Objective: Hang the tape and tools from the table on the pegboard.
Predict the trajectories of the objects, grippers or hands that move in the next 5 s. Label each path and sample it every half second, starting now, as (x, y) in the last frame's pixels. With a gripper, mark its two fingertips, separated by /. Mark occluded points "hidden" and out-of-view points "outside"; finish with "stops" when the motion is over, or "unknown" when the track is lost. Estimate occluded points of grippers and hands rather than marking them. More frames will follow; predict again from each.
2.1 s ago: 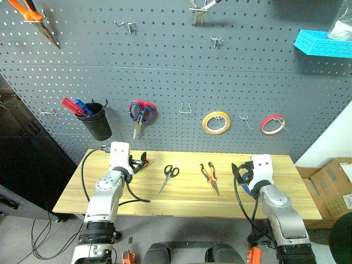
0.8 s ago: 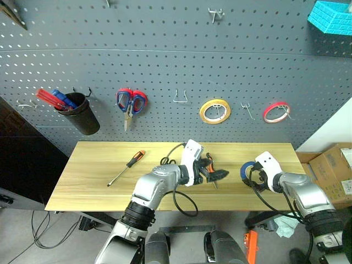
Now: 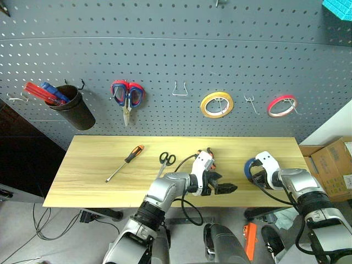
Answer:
blue tape roll: (259, 170) (263, 167) (262, 121) (253, 114) (242, 111) (247, 107) (251, 105) stops
orange and black pliers: (208, 165) (208, 166) (208, 167) (208, 166) (209, 165) (210, 162) (210, 160) (209, 160) (209, 159) (208, 159) (204, 135)
left gripper: (238, 188)/(222, 175) (231, 173)/(216, 163) (220, 142)/(205, 138) (221, 134)/(207, 131) (206, 151)/(191, 148) (187, 173)/(170, 170) (189, 173)/(171, 169) (190, 173)/(173, 169) (189, 172)/(171, 168) (188, 169)/(171, 165) (179, 148)/(166, 146)
right gripper: (253, 179)/(263, 174) (254, 175)/(260, 173) (250, 132)/(255, 133) (243, 130)/(252, 128) (220, 152)/(241, 147) (205, 167)/(222, 161) (206, 167)/(222, 163) (201, 166)/(218, 163) (201, 164)/(215, 161) (205, 160)/(213, 158) (199, 139)/(208, 135)

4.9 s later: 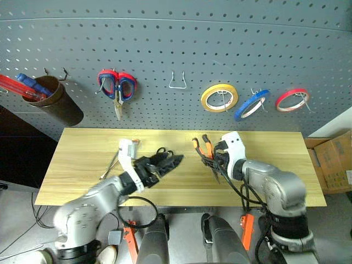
blue tape roll: (252, 105) (259, 109) (259, 114) (259, 116) (257, 114) (250, 106) (250, 103) (249, 104) (251, 110) (253, 115) (250, 116)
orange and black pliers: (208, 157) (190, 48) (192, 56) (196, 86) (193, 82) (184, 76) (180, 72) (179, 74) (184, 80) (190, 85) (190, 86)
black-handled scissors: (162, 161) (168, 161) (169, 162) (170, 163) (169, 163) (165, 160) (163, 160) (156, 152) (145, 128) (134, 104) (131, 105)
orange and black screwdriver: (120, 159) (127, 156) (129, 157) (131, 158) (130, 158) (125, 157) (122, 157) (122, 158) (126, 159) (129, 160) (129, 161)
left gripper: (184, 156)/(169, 152) (161, 117)/(153, 118) (168, 115)/(161, 117) (171, 118)/(163, 119) (164, 163)/(149, 160) (169, 165)/(157, 161) (162, 162)/(156, 160) (155, 156)/(150, 154) (144, 134)/(140, 132) (134, 112)/(129, 110) (132, 114)/(127, 112)
right gripper: (203, 160)/(211, 157) (183, 55)/(197, 50) (185, 69)/(197, 64) (190, 101)/(198, 99) (181, 140)/(201, 122) (191, 183)/(194, 157) (196, 183)/(197, 156) (190, 167)/(196, 142) (184, 148)/(197, 125) (178, 129)/(198, 109) (181, 127)/(201, 108)

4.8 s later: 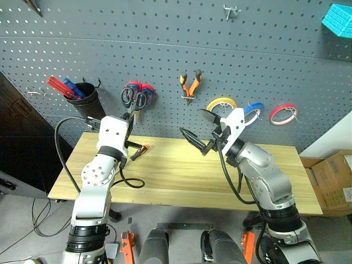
blue tape roll: (250, 116) (251, 116) (251, 116) (248, 113) (251, 106) (252, 99) (251, 97) (254, 101) (258, 111) (261, 122) (261, 122)
orange and black pliers: (190, 86) (190, 87) (189, 87) (187, 84) (185, 75) (177, 66) (174, 64) (177, 65) hidden hidden hidden
black-handled scissors: (131, 106) (130, 105) (131, 104) (133, 101) (127, 94) (114, 88) (111, 87) (117, 88) (134, 94) (151, 101) (150, 102)
orange and black screwdriver: (129, 161) (129, 161) (128, 162) (128, 161) (126, 156) (119, 155) (117, 155) (115, 140) (104, 102) (92, 63) (88, 57)
left gripper: (132, 114)/(128, 113) (131, 113)/(127, 112) (135, 117)/(122, 115) (134, 132)/(110, 129) (129, 145)/(110, 139) (139, 144)/(126, 138) (136, 143)/(129, 139) (131, 125)/(125, 123) (115, 85)/(109, 83) (100, 46)/(92, 44) (93, 38)/(86, 37)
right gripper: (179, 128)/(199, 109) (183, 126)/(203, 108) (185, 127)/(205, 109) (162, 141)/(180, 120) (133, 157)/(150, 136) (146, 161)/(161, 143) (150, 161)/(166, 144) (158, 152)/(175, 133) (147, 108)/(170, 91) (135, 64)/(164, 50) (140, 68)/(168, 54)

